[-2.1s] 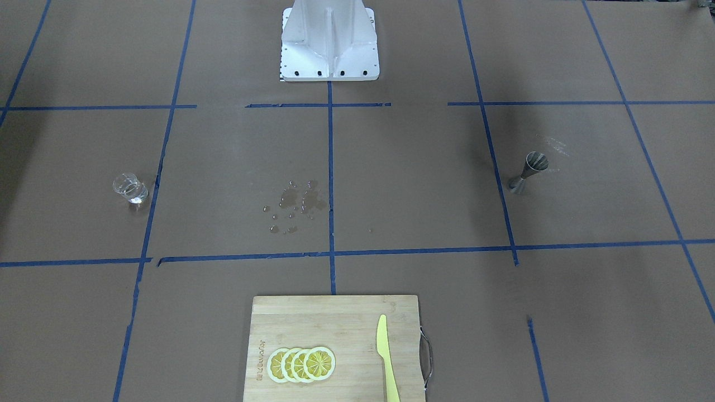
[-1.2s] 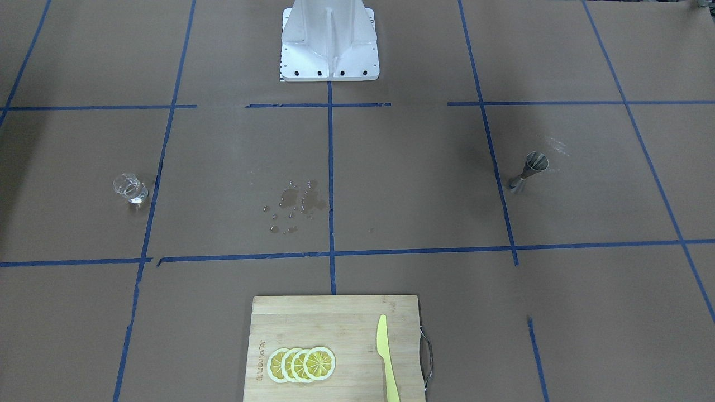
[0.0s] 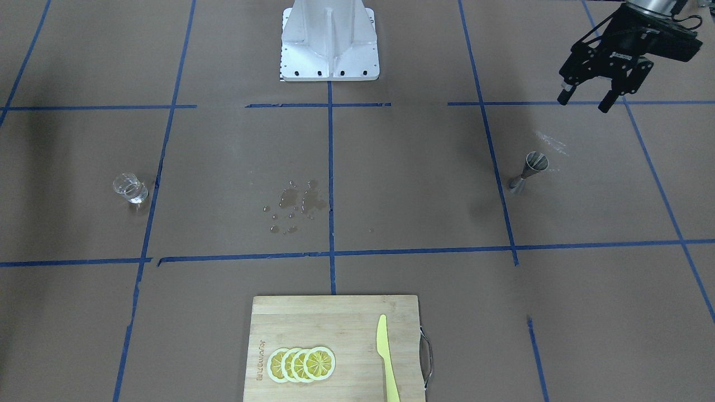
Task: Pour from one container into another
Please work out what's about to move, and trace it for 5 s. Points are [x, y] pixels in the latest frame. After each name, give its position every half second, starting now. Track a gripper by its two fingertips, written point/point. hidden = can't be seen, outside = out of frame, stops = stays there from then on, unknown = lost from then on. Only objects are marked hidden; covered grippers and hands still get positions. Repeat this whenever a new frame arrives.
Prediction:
steel jigger: [528, 172] [528, 172] [528, 172] [528, 172] [528, 172] [528, 172] [528, 172] [527, 172] [524, 172] [513, 162] [505, 161]
robot's left gripper: [601, 112]/[562, 104] [564, 118]/[527, 118] [558, 123]/[522, 128] [548, 145]/[511, 152] [543, 165]/[508, 173] [544, 173]/[512, 181] [538, 180]/[517, 186] [533, 184]/[521, 187] [526, 182]/[517, 184] [515, 173]/[506, 175] [500, 172]/[491, 173]
robot's right gripper: outside outside outside [37, 121]/outside [60, 94]/[16, 92] [72, 89]/[29, 87] [76, 89]/[33, 87] [77, 89]/[35, 87] [81, 90]/[39, 87] [112, 97]/[71, 94] [137, 106]/[95, 104]

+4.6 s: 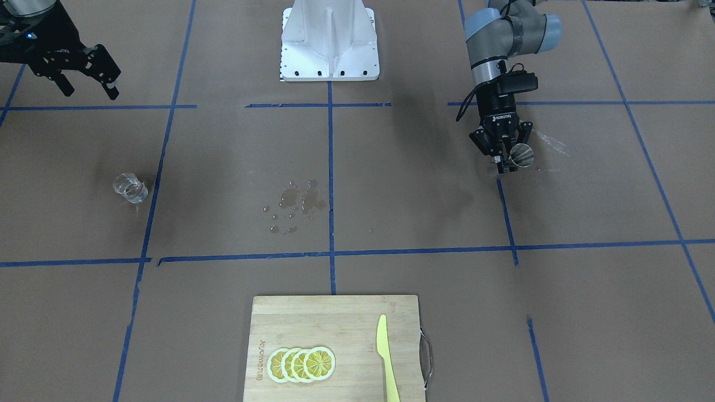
steel jigger: [512, 161] [505, 161] [497, 162] [495, 163] [496, 165] [496, 168] stops
robot's left gripper: [513, 173]/[504, 174] [499, 172]/[490, 173] [498, 173]/[488, 174] [495, 173]/[485, 174] [495, 176]/[486, 177] [497, 180]/[488, 180] stops
robot's right gripper: [116, 98]/[74, 95] [138, 107]/[96, 105] [135, 126]/[92, 126] [130, 145]/[87, 146] [145, 160]/[102, 164] [150, 169]/[107, 173] [154, 176]/[111, 180] [146, 185]/[103, 187] [154, 193]/[111, 195] [151, 196]/[114, 198] [150, 197]/[117, 199]

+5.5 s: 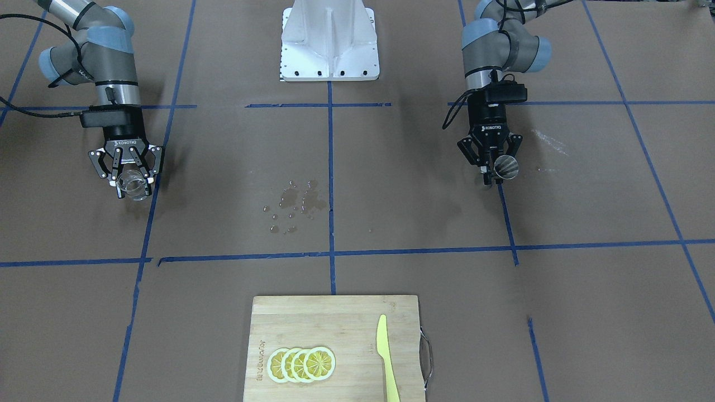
steel jigger: [497, 173] [459, 170] [420, 165] [379, 160] [339, 154] [308, 150] [302, 150] [298, 150] [294, 151] stops
small clear glass cup: [134, 184] [142, 176] [156, 169] [181, 165] [205, 161] [224, 157] [231, 154] [245, 151] [260, 149] stops
robot's left gripper: [498, 184]/[489, 185] [478, 184]/[469, 184] [416, 175]/[406, 174] [362, 160]/[353, 156] [331, 150]/[322, 145] [310, 160]/[302, 155] [306, 159]/[298, 154] [304, 163]/[296, 158] [298, 161]/[290, 156] stops
robot's right gripper: [148, 196]/[124, 198] [152, 190]/[127, 194] [176, 181]/[150, 187] [218, 173]/[194, 183] [241, 166]/[219, 179] [242, 163]/[219, 176] [253, 157]/[231, 168] [270, 154]/[250, 164] [278, 155]/[258, 164] stops

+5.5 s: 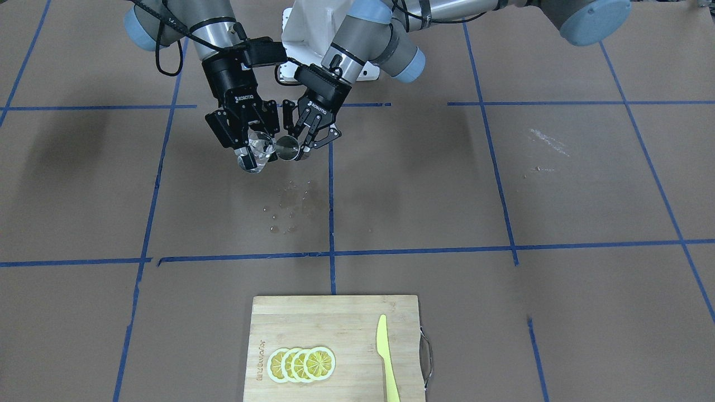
small clear glass cup: [257, 154] [262, 150] [267, 147] [271, 145] [267, 146] [264, 146] [263, 144] stops
robot's right gripper: [272, 161]/[254, 168] [276, 158]/[259, 164] [284, 153]/[270, 157] [284, 154]/[270, 157] [279, 156]/[266, 158] [277, 156]/[264, 157] [275, 153]/[263, 153] [275, 151]/[264, 149] stops

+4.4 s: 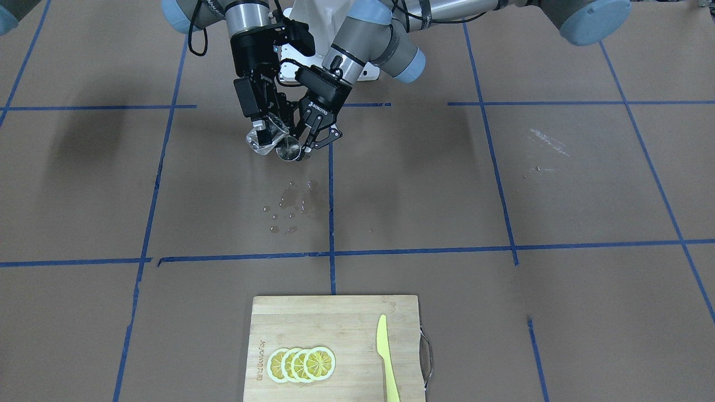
steel jigger: [292, 150] [292, 150] [292, 149] [292, 149] [295, 149] [322, 153] [349, 157] [417, 162] [489, 160] [522, 162] [537, 166]
small clear glass cup: [266, 137] [265, 138] [256, 136] [246, 133] [232, 132] [195, 143] [158, 154] [130, 163] [103, 171] [103, 181] [109, 183]
robot's left gripper: [296, 159]/[289, 154] [296, 159]/[289, 154] [295, 158]/[288, 153] [296, 158]/[288, 153] [296, 158]/[289, 153] [302, 154]/[294, 149] [342, 166]/[334, 162] [420, 179]/[411, 177] [489, 174]/[479, 173] [528, 176]/[518, 177] [540, 178]/[531, 179]
robot's right gripper: [279, 147]/[267, 145] [278, 148]/[264, 146] [279, 147]/[263, 146] [275, 145]/[254, 145] [249, 143]/[221, 145] [206, 150]/[176, 153] [172, 168]/[144, 171] [131, 179]/[105, 179] [112, 186]/[88, 186] [112, 196]/[88, 194] [116, 199]/[93, 198]

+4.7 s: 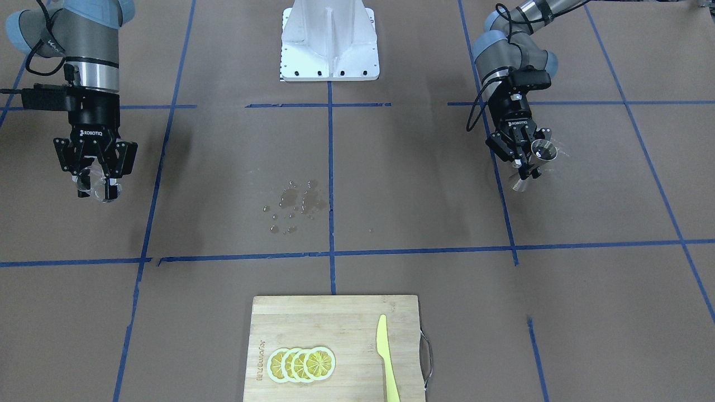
steel jigger: [534, 163] [540, 169] [545, 174] [544, 175] [540, 174] [536, 173] [532, 174] [529, 174] stops
small clear glass cup: [103, 185] [112, 181] [122, 177] [124, 176] [125, 176] [124, 177] [123, 178] [122, 178] [124, 178] stops
robot's left gripper: [536, 177]/[526, 178] [542, 182]/[533, 183] [548, 187]/[539, 189] [553, 188]/[544, 189] [545, 187]/[537, 188] [538, 186]/[529, 187] [534, 186]/[525, 187] [532, 186]/[523, 187] [536, 185]/[517, 187] [535, 179]/[502, 181] [539, 171]/[502, 173]
robot's right gripper: [110, 200]/[86, 198] [122, 197]/[99, 196] [131, 191]/[108, 191] [135, 189]/[112, 189] [134, 190]/[111, 189] [133, 190]/[110, 190] [132, 192]/[109, 191] [131, 192]/[108, 192] [131, 192]/[109, 191] [134, 191]/[111, 190] [136, 189]/[114, 189]

